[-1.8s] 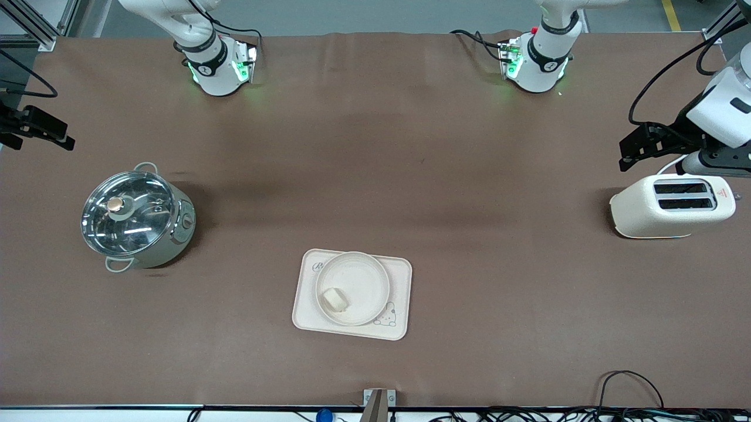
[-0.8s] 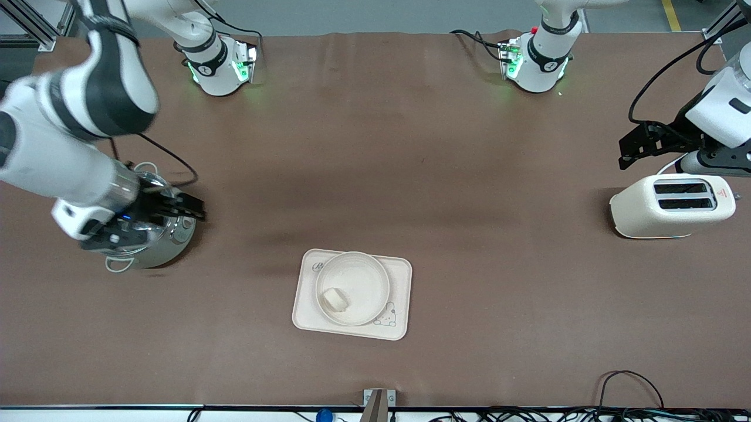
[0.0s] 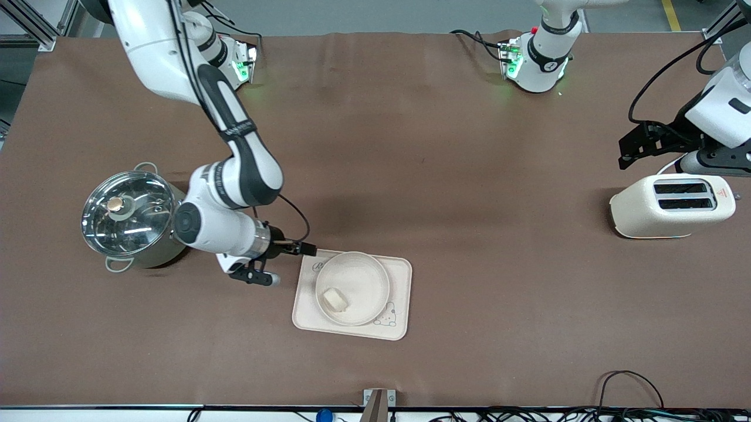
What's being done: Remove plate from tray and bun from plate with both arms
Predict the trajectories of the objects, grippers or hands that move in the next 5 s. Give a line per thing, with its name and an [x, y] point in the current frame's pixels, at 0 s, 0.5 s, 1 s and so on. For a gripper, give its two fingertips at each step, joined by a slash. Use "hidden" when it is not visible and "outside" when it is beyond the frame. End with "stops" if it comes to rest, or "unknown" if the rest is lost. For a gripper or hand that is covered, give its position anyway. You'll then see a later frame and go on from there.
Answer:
round cream plate: [353, 287] [353, 287] [353, 287] [352, 287] [350, 287] [352, 273] [359, 243] [366, 213] [366, 209] stops
small white bun: [334, 300] [334, 300] [334, 300] [333, 300] [331, 300] [334, 286] [342, 256] [351, 226] [351, 222] stops
robot's left gripper: [623, 165]/[675, 169] [623, 165]/[675, 169] [623, 165]/[674, 168] [623, 165]/[674, 168] [623, 165]/[675, 169] [623, 165]/[675, 169] [623, 165]/[675, 169] [622, 163]/[673, 166] [621, 162]/[672, 165] [620, 160]/[671, 161] [568, 163]/[611, 159]
robot's right gripper: [287, 248]/[314, 252] [304, 256]/[329, 264] [315, 269]/[334, 275] [313, 277]/[322, 279] [315, 279]/[317, 279] [316, 281]/[317, 281] [333, 249]/[335, 249] [332, 211]/[333, 211] [331, 205]/[332, 205] [321, 204]/[337, 204] [286, 208]/[314, 208]

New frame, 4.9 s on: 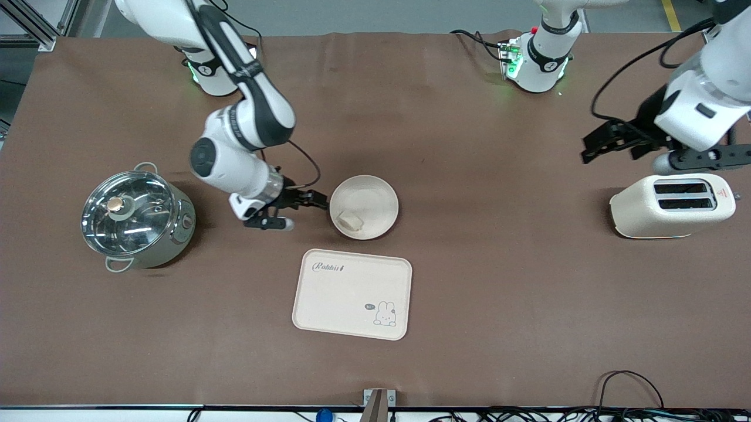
small white bun: [350, 219] [350, 219] [350, 219] [350, 219] hidden hidden hidden hidden hidden hidden [536, 244]
robot's left gripper: [585, 160]/[630, 156] [426, 212]/[462, 202] [356, 228]/[383, 214] [344, 231]/[368, 215] [345, 231]/[361, 219] [350, 226]/[352, 224] [437, 241]/[441, 240] [517, 251]/[520, 251] [525, 249]/[539, 251] [540, 256]/[574, 261] [600, 228]/[648, 235]
robot's right gripper: [297, 206]/[324, 206] [168, 214]/[201, 209] [85, 193]/[127, 190] [12, 168]/[62, 167] [12, 169]/[64, 167] [15, 170]/[66, 167] [20, 167]/[70, 167] [30, 168]/[80, 167] [15, 162]/[67, 161] stops

